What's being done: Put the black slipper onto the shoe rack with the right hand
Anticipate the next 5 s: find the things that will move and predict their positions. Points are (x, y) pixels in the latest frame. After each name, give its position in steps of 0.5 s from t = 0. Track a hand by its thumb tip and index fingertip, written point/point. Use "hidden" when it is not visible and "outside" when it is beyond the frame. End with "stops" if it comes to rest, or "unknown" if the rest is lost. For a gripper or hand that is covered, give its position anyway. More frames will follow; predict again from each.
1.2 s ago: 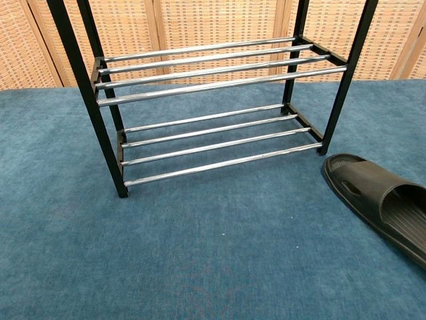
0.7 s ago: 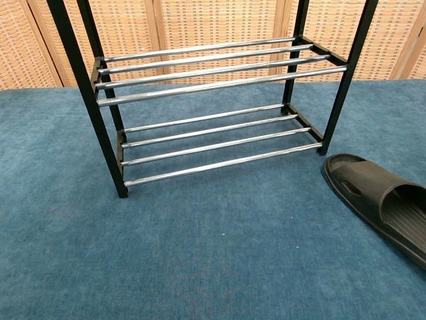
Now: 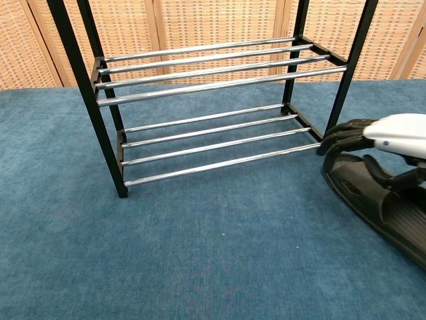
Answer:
black slipper: (391, 209) (391, 209) (411, 209) (425, 217) (425, 223) (425, 223) (425, 223) (425, 223) (425, 225) (425, 226) (416, 208)
white and black robot hand: (367, 157)/(326, 172) (347, 171)/(319, 186) (387, 176)/(369, 186) outside (425, 168)/(387, 157) (425, 189)/(391, 181) (425, 218)/(398, 215) (425, 226)/(402, 225) (425, 227)/(397, 231) (425, 229)/(405, 242) (425, 224)/(384, 239)

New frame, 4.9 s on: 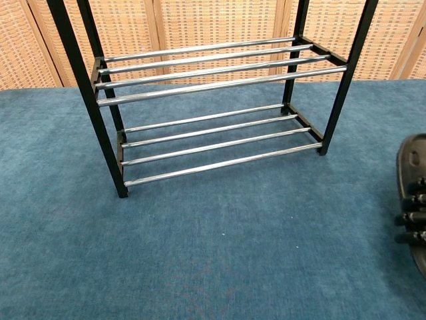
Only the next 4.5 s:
black slipper: (425, 210) (381, 199) (331, 191) (300, 184) (280, 172) (268, 160) (269, 136) (276, 125) (267, 128) (263, 132)
white and black robot hand: (425, 225)/(395, 239) (418, 221)/(342, 238) (374, 215)/(304, 236) (343, 207)/(280, 232) (319, 190)/(260, 216) (303, 180)/(246, 200) (301, 159)/(246, 174) (304, 147)/(250, 160) (294, 140)/(244, 152) (292, 138)/(244, 150)

